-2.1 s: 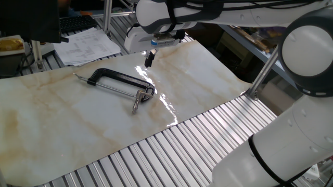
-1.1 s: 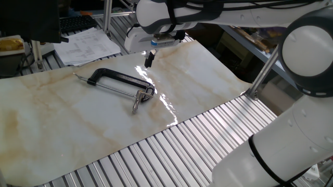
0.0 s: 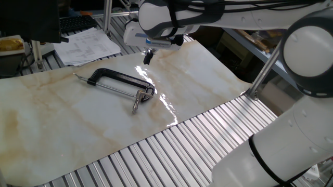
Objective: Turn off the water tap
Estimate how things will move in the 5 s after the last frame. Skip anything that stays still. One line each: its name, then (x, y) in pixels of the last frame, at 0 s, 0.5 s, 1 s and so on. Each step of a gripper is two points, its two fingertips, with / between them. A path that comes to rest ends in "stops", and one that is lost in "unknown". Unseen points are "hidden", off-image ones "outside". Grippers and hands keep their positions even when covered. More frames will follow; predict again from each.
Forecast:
gripper: (146, 63)/(146, 63) (147, 61)/(147, 61) (148, 64)/(148, 64) (149, 65)/(149, 65) (149, 65)/(149, 65) (150, 65)/(150, 65) (150, 66)/(150, 66) (150, 72)/(150, 72) (150, 77)/(150, 77) (150, 82)/(150, 82) (150, 90)/(150, 90)

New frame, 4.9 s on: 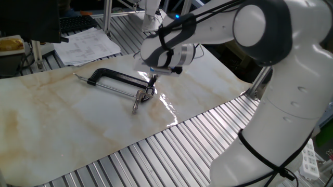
gripper: (150, 87)/(150, 87) (151, 92)/(151, 92) (151, 94)/(151, 94) (151, 94)/(151, 94) (152, 94)/(152, 94) (152, 95)/(152, 95) (153, 95)/(153, 95) (153, 97)/(153, 97) (153, 98)/(153, 98) (153, 99)/(153, 99) (152, 100)/(152, 100)

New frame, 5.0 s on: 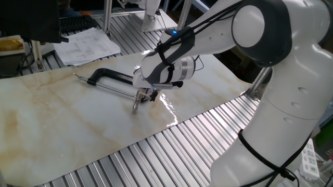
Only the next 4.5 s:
silver tap lever handle: (145, 95) (144, 95) (142, 96) (140, 97) (139, 97) stops
gripper: (152, 100)/(152, 100) (150, 102)/(150, 102) (146, 103)/(146, 103) (144, 103)/(144, 103) (143, 101)/(143, 101) (142, 101)/(142, 101) stops

